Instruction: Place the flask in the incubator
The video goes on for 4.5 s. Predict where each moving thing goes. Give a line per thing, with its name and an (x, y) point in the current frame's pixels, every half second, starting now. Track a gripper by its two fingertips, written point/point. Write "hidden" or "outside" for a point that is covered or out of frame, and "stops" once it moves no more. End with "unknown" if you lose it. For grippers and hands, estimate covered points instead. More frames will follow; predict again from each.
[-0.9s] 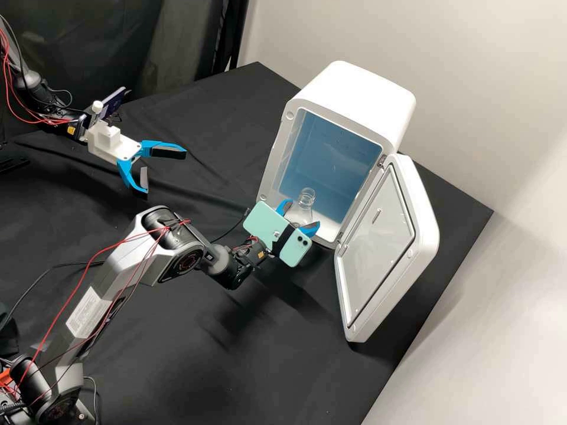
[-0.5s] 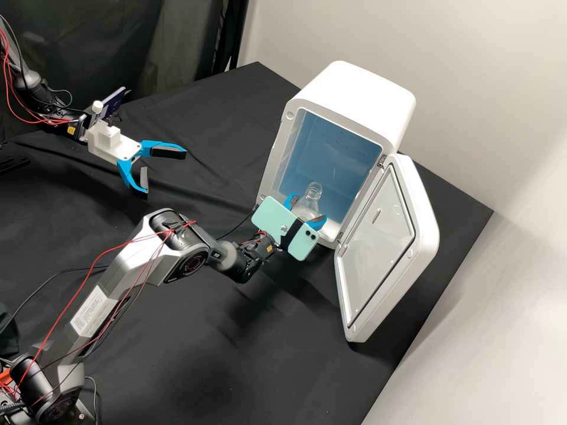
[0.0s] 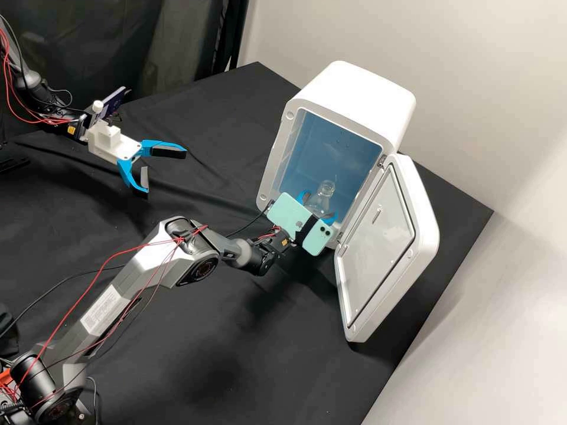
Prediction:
clear glass flask: (318, 206) (323, 198) (321, 187) (320, 187) (318, 193) (313, 192) stops
right gripper: (308, 194)/(335, 215) (313, 186)/(338, 208) (311, 176)/(338, 197) (309, 177)/(336, 196) (307, 184)/(333, 202) (303, 183)/(328, 201) (300, 181)/(325, 199) (299, 181)/(325, 200) (296, 181)/(327, 202) (291, 180)/(332, 207)

